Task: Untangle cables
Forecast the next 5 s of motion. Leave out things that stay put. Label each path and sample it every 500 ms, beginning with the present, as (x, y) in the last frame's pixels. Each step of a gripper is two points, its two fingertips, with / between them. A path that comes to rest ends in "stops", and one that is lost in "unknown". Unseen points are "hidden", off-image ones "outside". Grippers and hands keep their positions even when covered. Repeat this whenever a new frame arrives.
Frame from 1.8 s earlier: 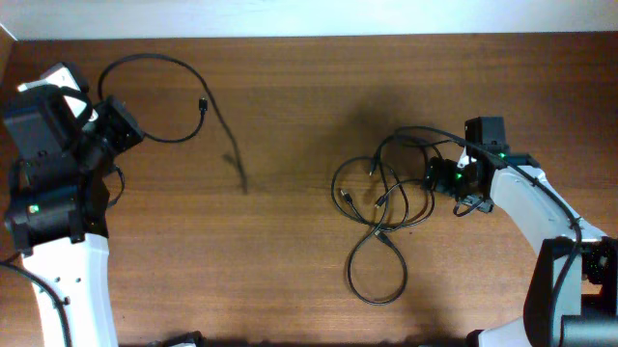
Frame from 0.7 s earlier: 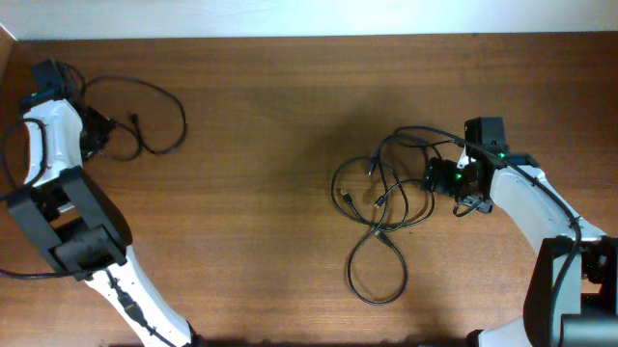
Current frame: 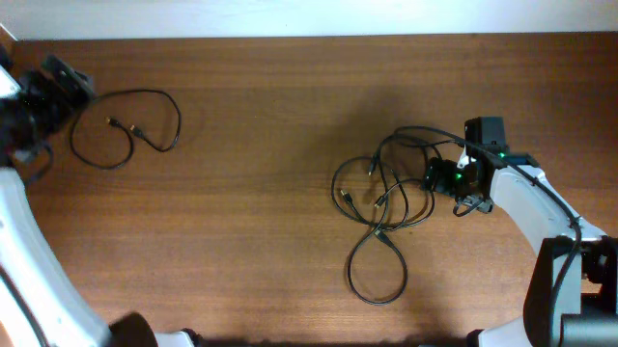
black cable with gold plugs: (379, 195) (379, 195) (379, 195) (379, 195) (379, 195) (379, 195) (373, 195) (361, 191) (345, 194) (327, 195) (319, 190)
long kinked black cable: (385, 219) (385, 219) (385, 219) (385, 219) (385, 219) (385, 219) (382, 221) (383, 206) (383, 199) (392, 196) (409, 203)
robot's left gripper: (58, 121)/(102, 82) (191, 210)/(237, 196) (214, 231)/(256, 216) (215, 234)/(256, 216) (216, 229)/(256, 211) (220, 238)/(259, 218) (250, 221)/(288, 209) (347, 211)/(382, 232) (361, 216)/(370, 221) (320, 227)/(325, 228) (309, 226)/(338, 232)
robot's right gripper: (425, 181)/(466, 196) (425, 181)/(466, 197) (404, 209)/(440, 228) (402, 219)/(402, 219) (402, 196)/(423, 201) (405, 157)/(448, 155) (392, 175)/(392, 175) (409, 148)/(409, 148) (377, 164)/(377, 164) (516, 110)/(516, 110) (496, 163)/(530, 180)

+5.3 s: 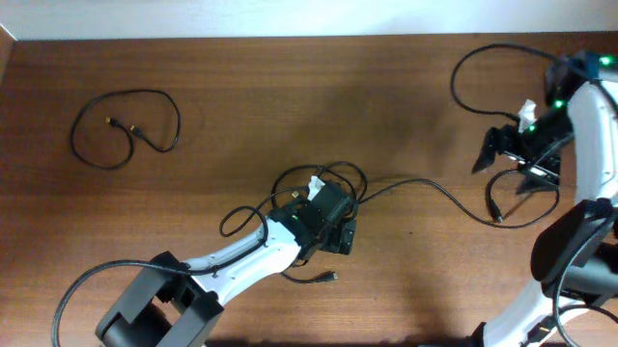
black cable with gold plugs: (320, 190) (318, 190) (317, 190) (317, 179) (317, 162) (277, 149) (191, 149) (82, 195) (101, 162) (70, 212) (49, 245)
long kinked black cable: (415, 207) (413, 207) (411, 207) (410, 203) (410, 196) (397, 198) (381, 227) stops
robot's left gripper: (304, 224)/(347, 233) (352, 177)/(385, 182) (353, 196)/(381, 191) (352, 182)/(358, 180) (347, 165)/(347, 165) (315, 163)/(315, 163) (239, 158)/(239, 158) (147, 167)/(147, 167) (151, 137)/(151, 137) (42, 188)/(42, 188) (44, 208)/(46, 162)
robot's right gripper: (474, 172)/(514, 190) (473, 229)/(525, 243) (465, 250)/(519, 263) (465, 250)/(519, 263) (459, 249)/(510, 263) (407, 230)/(427, 255) (418, 239)/(447, 273) (428, 253)/(463, 286) stops

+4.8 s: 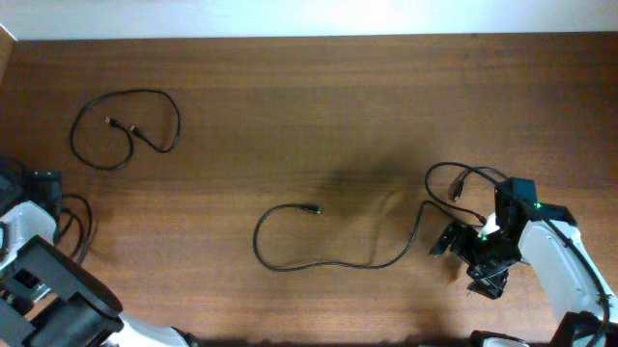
long kinked black cable: (381, 227) (381, 227) (381, 227) (381, 227) (381, 227) (381, 227) (380, 226) (378, 225) (331, 215) (304, 229) (297, 228)
robot's left gripper: (41, 227)/(45, 181) (103, 139)/(116, 97) (241, 183)/(279, 156) (250, 228)/(290, 206) (269, 220)/(294, 195) (275, 221)/(293, 201) (283, 210)/(288, 205) (283, 210)/(288, 205) (284, 208)/(288, 205) (247, 166)/(265, 148) (237, 105)/(269, 83)
robot's right gripper: (431, 254)/(467, 286) (431, 254)/(467, 286) (431, 254)/(467, 286) (431, 254)/(467, 286) (432, 247)/(467, 278) (435, 243)/(467, 265) (460, 187)/(477, 201) (451, 192)/(452, 193) (350, 149)/(351, 149) (324, 205)/(325, 205) (287, 253)/(306, 221)

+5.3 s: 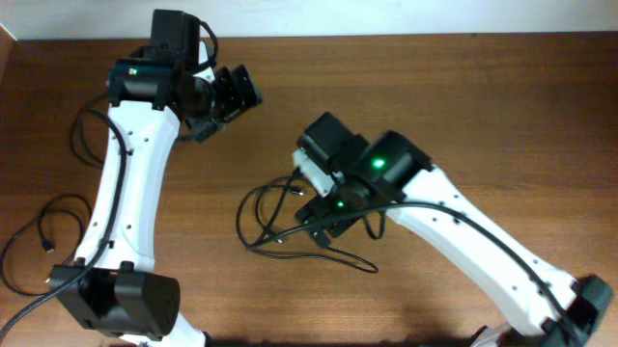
long kinked black cable: (295, 226) (295, 226) (292, 227) (281, 229) (259, 227) (238, 225) (240, 224) (240, 226) (235, 233) (229, 241) (182, 229)
robot's left gripper: (227, 123)/(265, 99) (272, 213)/(319, 197) (301, 261)/(337, 233) (294, 259)/(317, 243) (297, 248)/(297, 248) (246, 239)/(267, 221) (238, 279)/(267, 242) (235, 281)/(261, 243) (238, 270)/(252, 247) (235, 266)/(246, 248) (159, 218)/(164, 196)
robot's right gripper: (310, 232)/(350, 198) (440, 227)/(508, 207) (453, 242)/(521, 224) (457, 248)/(525, 230) (457, 248)/(525, 230) (456, 248)/(525, 231) (454, 250)/(522, 233) (450, 254)/(516, 235) (441, 261)/(505, 243) (435, 253)/(499, 238) (428, 243)/(492, 229)

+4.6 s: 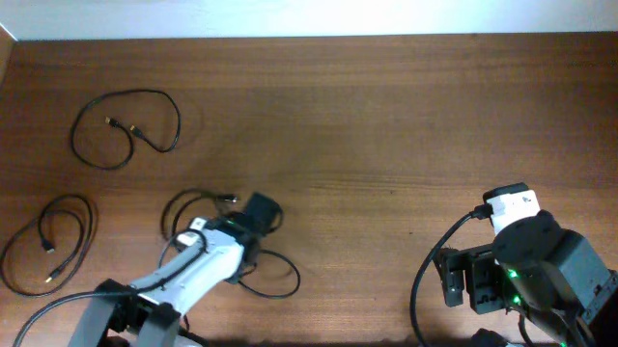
long kinked black cable: (227, 243) (174, 223) (166, 217) (172, 219) (176, 218) (176, 218) (176, 218) (181, 201) (191, 174) (208, 150) (249, 147)
robot's left gripper: (220, 267)/(230, 248) (144, 205)/(149, 183) (185, 211)/(195, 192) (174, 211)/(192, 167) (136, 233)/(168, 189) (189, 198)/(242, 192) (195, 267)/(231, 252) (230, 255)/(239, 245) (230, 96)/(230, 96) (249, 125)/(249, 125) (282, 125)/(289, 124)
robot's right gripper: (435, 253)/(499, 238) (425, 239)/(488, 225) (393, 231)/(454, 216) (411, 245)/(472, 230) (418, 253)/(480, 237) (452, 249)/(518, 247) (458, 244)/(525, 246) (460, 246)/(528, 247) (466, 241)/(535, 244) (467, 236)/(537, 239) (444, 225)/(513, 228)

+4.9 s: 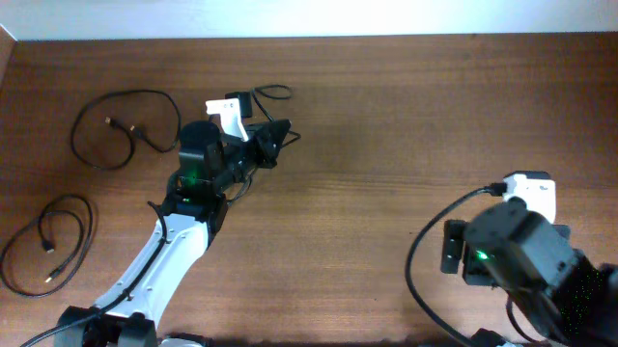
short black cable: (126, 128) (126, 128) (126, 128) (126, 128) (126, 128) (126, 128) (111, 129) (94, 130) (87, 130) stops
long kinked black cable: (246, 143) (261, 162) (261, 162) (261, 162) (261, 162) (261, 162) (261, 162) (261, 162) (261, 162) (258, 162) (244, 159)
robot's left gripper: (287, 123)/(287, 123) (242, 144)/(280, 133) (184, 175)/(236, 171) (179, 223)/(230, 215) (172, 156)/(218, 144) (207, 94)/(207, 94) (174, 121)/(174, 121) (175, 109)/(175, 109) (265, 94)/(273, 94) (250, 108)/(269, 108) (182, 124)/(183, 124)
robot's right gripper: (450, 227)/(519, 230) (442, 226)/(511, 229) (447, 228)/(516, 231) (433, 225)/(500, 227) (424, 219)/(488, 226) (410, 215)/(474, 221) (400, 213)/(463, 217) (398, 210)/(461, 215) (400, 213)/(464, 217) (407, 215)/(471, 219) (401, 208)/(465, 213)

